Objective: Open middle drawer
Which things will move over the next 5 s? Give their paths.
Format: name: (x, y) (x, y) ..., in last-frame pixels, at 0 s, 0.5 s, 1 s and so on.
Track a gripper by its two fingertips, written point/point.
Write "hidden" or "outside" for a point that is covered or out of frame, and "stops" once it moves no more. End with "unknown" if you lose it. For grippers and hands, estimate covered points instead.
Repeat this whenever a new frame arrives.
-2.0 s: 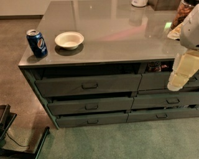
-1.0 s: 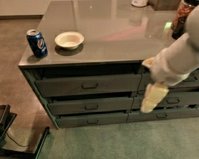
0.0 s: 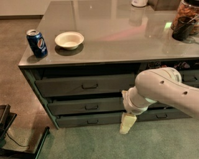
robot gripper: (123, 92)/(123, 133) (119, 94)/(120, 131) (116, 96)/(117, 130) (114, 98)/(115, 130) (114, 100)/(114, 131) (113, 99)/(113, 129) (113, 98)/(112, 127) (111, 97)/(110, 125) (109, 96)/(109, 123) (107, 95)/(107, 121) (106, 95)/(106, 120)

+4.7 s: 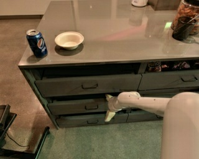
dark gray drawer with handle: (90, 106) (90, 106) (90, 106) (90, 107) (90, 108) (90, 108) (90, 109) (91, 109) (91, 110) (91, 111) (91, 112)
robot gripper: (106, 95)/(107, 121) (106, 95)/(106, 119) (105, 96)/(106, 117) (104, 97)/(105, 112) (104, 99)/(104, 109) (105, 99)/(104, 110) (105, 99)/(104, 110) (105, 100)/(105, 113) (106, 100)/(107, 119) (107, 101)/(109, 126) (107, 103)/(111, 131)

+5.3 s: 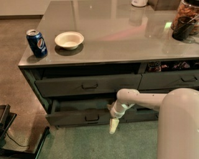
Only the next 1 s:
robot gripper: (108, 106)/(112, 133) (107, 108)/(113, 134) (107, 110)/(115, 135)

